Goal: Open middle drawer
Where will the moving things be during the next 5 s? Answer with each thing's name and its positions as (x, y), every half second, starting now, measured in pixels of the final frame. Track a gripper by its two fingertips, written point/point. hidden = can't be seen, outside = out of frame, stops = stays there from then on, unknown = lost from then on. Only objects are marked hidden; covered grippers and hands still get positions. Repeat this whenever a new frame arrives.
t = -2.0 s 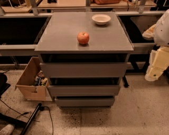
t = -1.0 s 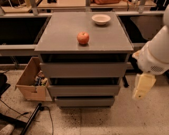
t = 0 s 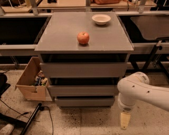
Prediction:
robot gripper: (124, 128)/(120, 95) (121, 126)/(118, 94) (118, 123)/(116, 93) (113, 114)/(111, 87) (111, 108)/(109, 83) (108, 104)/(107, 81) (105, 100)/(105, 80) (104, 100)/(104, 88) (104, 100)/(104, 94) (105, 101)/(105, 96) (105, 99)/(105, 95)

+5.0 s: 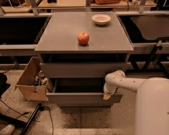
gray drawer: (84, 91) (85, 92) (85, 94) (84, 95) (84, 96) (85, 98) (85, 100) (85, 103) (85, 104) stops
robot gripper: (105, 99)/(105, 95) (106, 101)/(106, 97) (107, 104)/(107, 100) (108, 107)/(108, 103) (110, 109)/(109, 105) (111, 112)/(111, 108) (115, 116)/(115, 112) (119, 122)/(118, 118) (120, 125)/(120, 120) (121, 126)/(120, 119) (121, 128)/(119, 117)

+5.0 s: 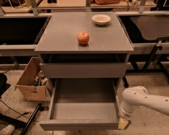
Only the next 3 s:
gray drawer: (85, 104) (85, 105) (85, 105) (85, 107) stops
robot gripper: (121, 128)/(119, 117) (121, 132)/(119, 119) (122, 134)/(120, 122) (122, 134)/(121, 127) (123, 134)/(121, 132) stops

